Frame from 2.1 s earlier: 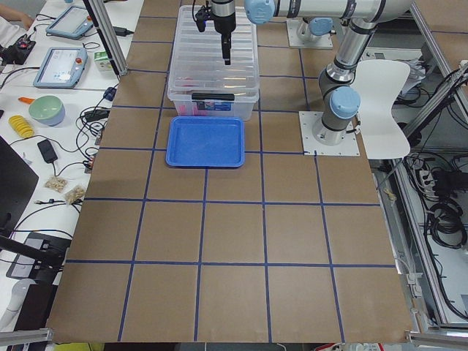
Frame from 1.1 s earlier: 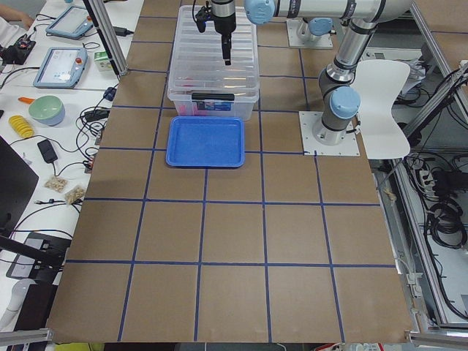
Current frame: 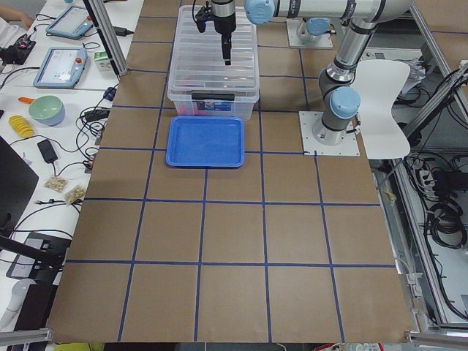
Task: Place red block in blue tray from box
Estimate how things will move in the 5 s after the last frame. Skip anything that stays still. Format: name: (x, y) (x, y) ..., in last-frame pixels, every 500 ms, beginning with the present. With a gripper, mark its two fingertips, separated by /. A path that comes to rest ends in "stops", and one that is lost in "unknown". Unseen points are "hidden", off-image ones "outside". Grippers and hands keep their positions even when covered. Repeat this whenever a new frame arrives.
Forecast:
clear plastic box lid: (216, 48) (216, 44) (216, 39) (217, 35) (217, 29) (217, 25) stops
robot's left gripper: (229, 65)/(229, 51) (229, 65)/(229, 50) (229, 65)/(229, 50) (229, 65)/(229, 50) (228, 65)/(228, 50) (226, 65)/(227, 50) (224, 68)/(225, 53) (218, 76)/(221, 62) (214, 87)/(219, 73) (210, 91)/(217, 78) (212, 96)/(217, 86)
robot's right gripper: (219, 12)/(219, 2) (217, 13)/(217, 3) (216, 7)/outside (217, 1)/outside outside outside outside outside outside outside outside

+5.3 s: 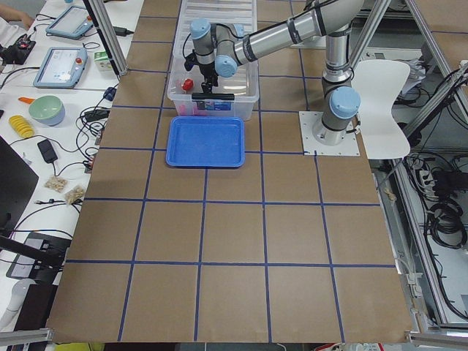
red block: hidden hidden hidden hidden hidden (200, 79) (202, 95) (203, 117) (206, 135) (209, 140) (209, 142)
robot's left gripper: (212, 100)/(217, 90) (214, 104)/(219, 94) (214, 106)/(219, 96) (214, 101)/(216, 96) (210, 86)/(212, 81) (204, 75)/(205, 69) (200, 107)/(200, 100) (202, 131)/(202, 125) (207, 140)/(207, 133) (211, 144)/(211, 137) (211, 146)/(211, 140)

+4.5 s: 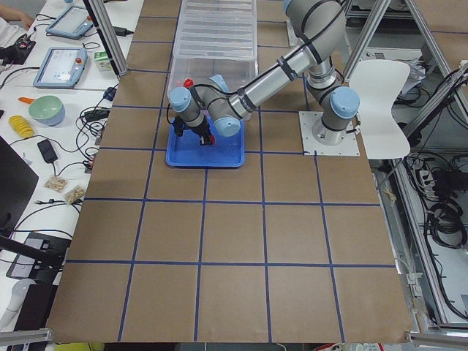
clear plastic box lid: (217, 22) (217, 22) (217, 22) (216, 28) (216, 39) (216, 46) (216, 50) stops
robot's left gripper: (211, 143)/(211, 137) (211, 146)/(211, 139) (210, 150)/(210, 135) (206, 138)/(206, 121) (204, 104)/(204, 85) (216, 63)/(215, 47) (227, 59)/(225, 44) (234, 63)/(232, 48) stops
robot's right gripper: outside outside outside outside (219, 1)/outside (216, 7)/outside (217, 10)/(217, 2) (214, 6)/outside outside outside outside

